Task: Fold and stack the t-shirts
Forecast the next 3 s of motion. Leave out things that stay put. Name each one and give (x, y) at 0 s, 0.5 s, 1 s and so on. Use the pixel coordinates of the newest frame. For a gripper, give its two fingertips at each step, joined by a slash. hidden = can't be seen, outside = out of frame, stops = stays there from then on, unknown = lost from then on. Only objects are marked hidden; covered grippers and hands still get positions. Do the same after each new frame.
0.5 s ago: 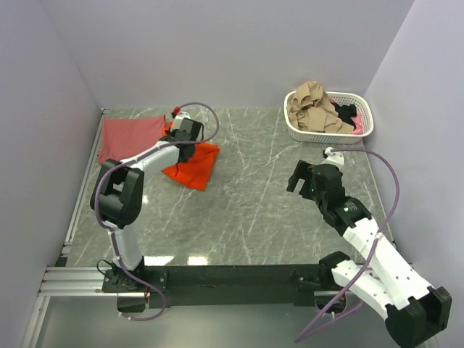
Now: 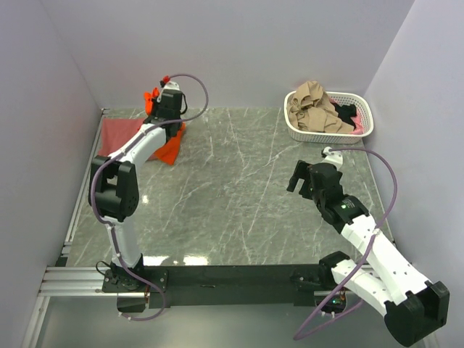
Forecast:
orange folded t-shirt: (164, 130) (159, 128) (152, 128) (142, 134) (135, 137) stops
robot's left gripper: (152, 117)/(153, 117) (147, 106)/(148, 106) (132, 113)/(133, 113) (121, 127)/(121, 127) (107, 136)/(124, 131) (99, 124)/(119, 112) (158, 146)/(181, 133)

